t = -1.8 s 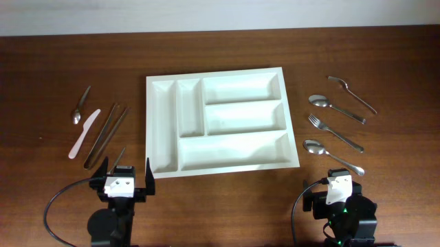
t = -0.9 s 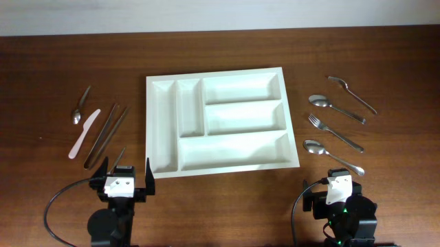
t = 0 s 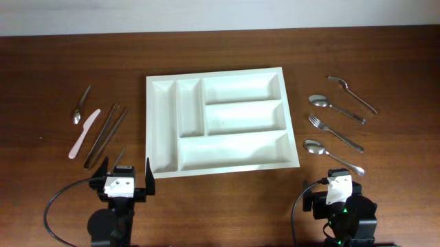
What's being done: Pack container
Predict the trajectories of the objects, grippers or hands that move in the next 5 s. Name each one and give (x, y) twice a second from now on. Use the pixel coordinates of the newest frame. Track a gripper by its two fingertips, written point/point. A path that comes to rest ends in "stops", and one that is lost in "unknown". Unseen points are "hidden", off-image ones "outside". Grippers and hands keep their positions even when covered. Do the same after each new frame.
robot's right gripper: (305, 182)/(339, 177) (306, 161)/(340, 160) (349, 174)/(394, 160) (320, 179)/(358, 165) (326, 159)/(369, 158) (325, 138)/(367, 137) (331, 102)/(369, 104) (335, 95)/(367, 100) (346, 95)/(377, 101) (348, 86)/(379, 91) (341, 101)/(372, 100)

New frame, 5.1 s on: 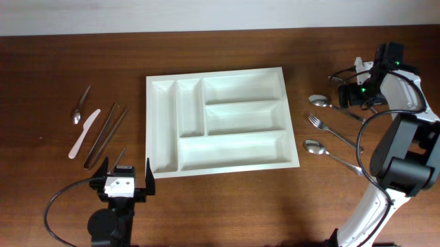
metal fork: (353, 95) (352, 95) (353, 95) (356, 96) (359, 97) (360, 93) (358, 81) (338, 62) (278, 72) (241, 87) (238, 89)
robot's right gripper: (341, 102)/(372, 99) (347, 108)/(376, 102) (347, 110)/(374, 106) (350, 107)/(370, 105) (357, 106)/(364, 105) (359, 105)/(359, 105) (356, 102)/(356, 102) (341, 71)/(341, 71) (287, 82)/(287, 82) (257, 93)/(257, 93) (251, 91)/(251, 91)

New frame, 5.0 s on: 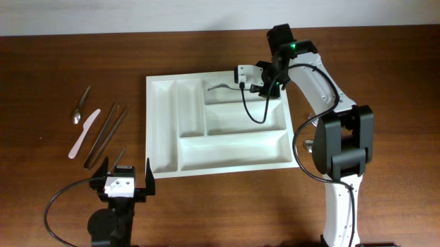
robot's right gripper: (251, 91)/(251, 91) (249, 92)/(249, 92) (248, 95)/(248, 84) (248, 73)/(254, 58) (286, 84)/(298, 73) (300, 102)/(320, 94) (308, 109)/(327, 105) (332, 99)/(356, 96) (328, 109)/(352, 107) (330, 112)/(347, 111) (332, 105)/(348, 103)

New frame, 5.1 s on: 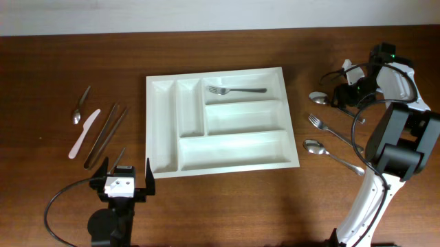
large metal spoon: (336, 107) (331, 104) (329, 101) (328, 103) (326, 105) (326, 100) (328, 86) (287, 86) (267, 98) (252, 106) (238, 115)
robot's right gripper: (332, 105)/(347, 104) (313, 104)/(334, 99) (317, 102)/(330, 98) (322, 101)/(323, 101) (322, 101)/(323, 101) (327, 93)/(327, 93) (325, 82)/(325, 81) (283, 83)/(284, 83) (262, 98)/(262, 98) (248, 117)/(248, 117) (234, 115)/(234, 115)

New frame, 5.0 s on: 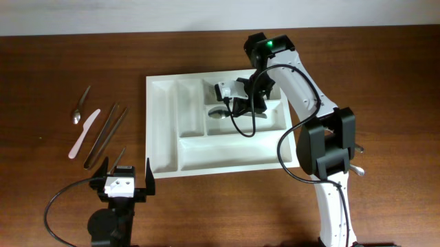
robot's right gripper: (234, 115)/(234, 115) (241, 117)/(241, 116) (241, 123)/(239, 113) (241, 123)/(239, 111) (238, 105)/(240, 83) (267, 91)/(289, 72) (304, 81)/(332, 71) (302, 92)/(327, 84) (314, 115)/(341, 108) (316, 128)/(344, 124) (328, 130)/(356, 131)

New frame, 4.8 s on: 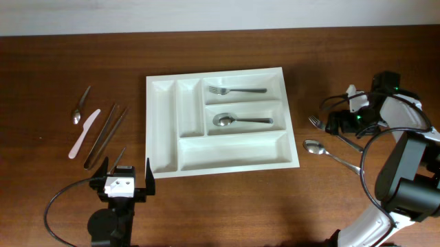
metal fork: (335, 134) (335, 134) (335, 134) (336, 131) (338, 128) (339, 128) (339, 128) (340, 128) (340, 126) (341, 125) (338, 112)
robot's right gripper: (326, 130)/(354, 130) (328, 130)/(356, 131) (328, 134)/(354, 135) (335, 135)/(353, 137) (339, 131)/(347, 132) (332, 127)/(351, 130) (332, 124)/(351, 126) (336, 124)/(344, 125) (339, 125)/(339, 125) (339, 126)/(339, 126) (346, 110)/(347, 110)

